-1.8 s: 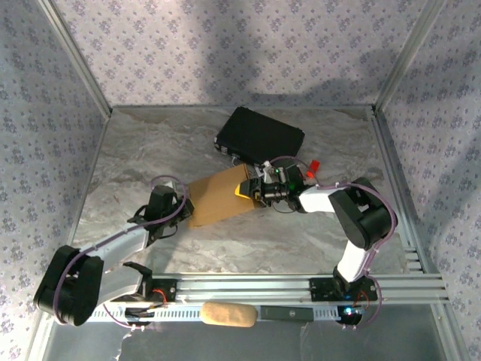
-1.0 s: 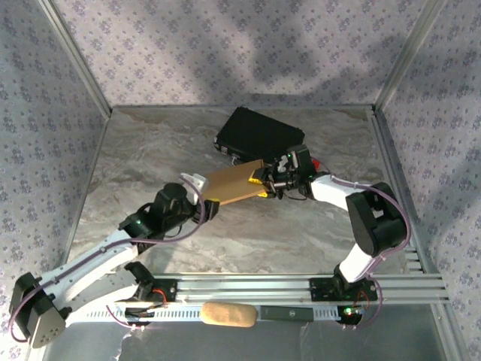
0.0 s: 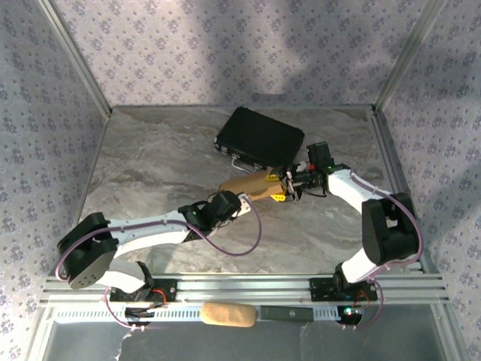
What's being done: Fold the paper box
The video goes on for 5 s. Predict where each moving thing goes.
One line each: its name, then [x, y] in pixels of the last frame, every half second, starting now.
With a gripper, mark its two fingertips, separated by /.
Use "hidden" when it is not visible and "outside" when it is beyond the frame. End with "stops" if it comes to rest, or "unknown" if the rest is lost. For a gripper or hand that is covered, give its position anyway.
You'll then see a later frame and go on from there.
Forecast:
brown cardboard box: [252, 187] [252, 197] [248, 206] [244, 209] stops
robot's left gripper: [225, 196]/[229, 205] [223, 198]/[227, 209] [220, 209]/[223, 220] [218, 209]/[221, 220] [218, 209]/[221, 220] [218, 209]/[221, 219] [218, 209]/[220, 219] [218, 208]/[220, 218] [218, 208]/[220, 218] [216, 208]/[219, 219] [221, 198]/[225, 212]
robot's right gripper: [266, 180]/[270, 194] [293, 164]/[302, 177] [286, 179]/[297, 177] [281, 186]/[289, 183] [281, 187]/[289, 184] [280, 192]/[288, 188] [280, 192]/[283, 191] [280, 193]/[280, 192] stops

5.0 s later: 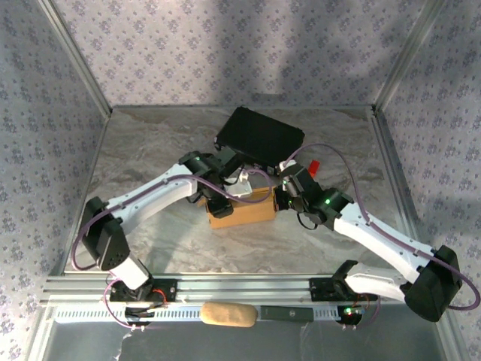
robot's left gripper: [221, 198]/[225, 212] [198, 187]/[209, 197] [191, 200]/[202, 204] [200, 201]/[205, 203] [204, 202]/[207, 202] [204, 200]/[211, 202] [202, 202]/[209, 203] [202, 206]/[205, 207] [203, 207]/[205, 207] [204, 209]/[209, 209] [206, 209]/[208, 209]

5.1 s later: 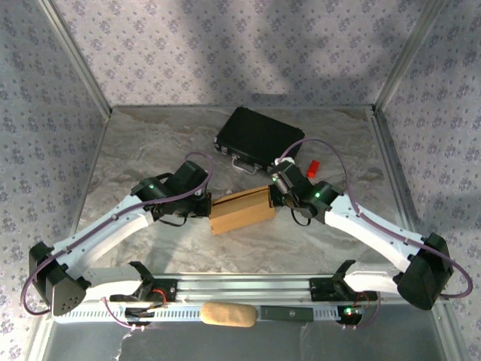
robot's left gripper: [207, 209]/[208, 209] [209, 206]/[209, 206] [209, 197]/[209, 197] [210, 194]/[210, 194] [210, 195]/[210, 195] [212, 199]/[212, 199] [212, 199]/[212, 199] [212, 201]/[212, 201] stops
robot's right gripper: [275, 190]/[275, 190] [276, 190]/[277, 190] [277, 191]/[278, 191] [278, 189]/[279, 189] [277, 188]/[278, 188] [278, 188]/[279, 188] [278, 188]/[279, 188] [280, 190]/[280, 190] [282, 192]/[282, 192] [282, 195]/[286, 196] [274, 194]/[290, 203]

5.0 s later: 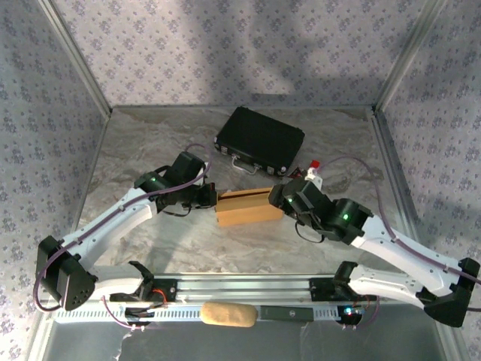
robot's right gripper: [274, 194]/[290, 202] [244, 187]/[257, 212] [235, 190]/[246, 215] [236, 187]/[247, 212] [237, 186]/[249, 214] [235, 187]/[245, 212] [236, 193]/[243, 211] stops

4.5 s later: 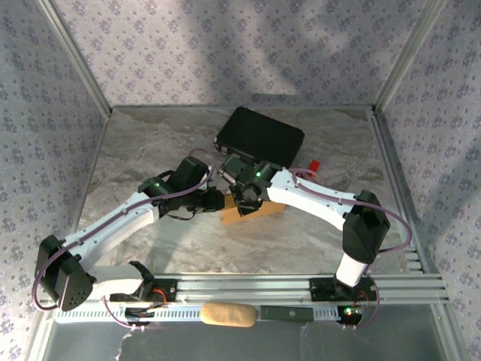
robot's left gripper: [218, 204]/[223, 204] [219, 206]/[222, 205] [220, 206]/[221, 206] [220, 206]/[220, 206] [220, 206]/[220, 206] [212, 210]/[226, 210] [203, 197]/[214, 194] [212, 195]/[219, 192] [217, 197]/[220, 195] stops

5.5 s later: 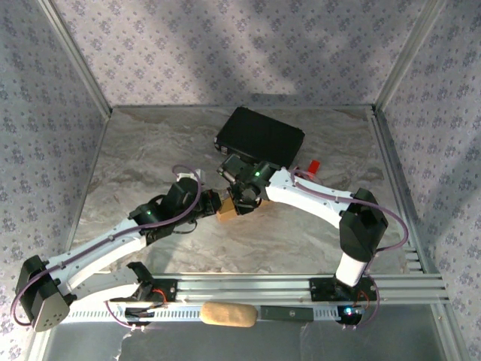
brown cardboard box: [247, 202] [247, 202] [247, 200] [245, 195] [250, 196] [256, 199] [257, 200] [258, 199] [259, 198] [260, 196] [260, 193]
robot's left gripper: [219, 200]/[219, 200] [220, 202]/[220, 202] [211, 203]/[221, 200] [204, 212]/[215, 206] [202, 193]/[215, 190] [211, 192]/[221, 197] [226, 193]/[239, 209] [230, 193]/[240, 214] [235, 196]/[244, 215] [238, 198]/[243, 207] [239, 197]/[243, 204]
robot's right gripper: [235, 198]/[239, 208] [235, 198]/[239, 208] [235, 197]/[239, 207] [234, 192]/[237, 201] [236, 193]/[240, 202] [247, 197]/[252, 206] [247, 196]/[252, 205] [247, 195]/[252, 203] [247, 194]/[252, 202] [247, 193]/[253, 201] [246, 188]/[254, 200]

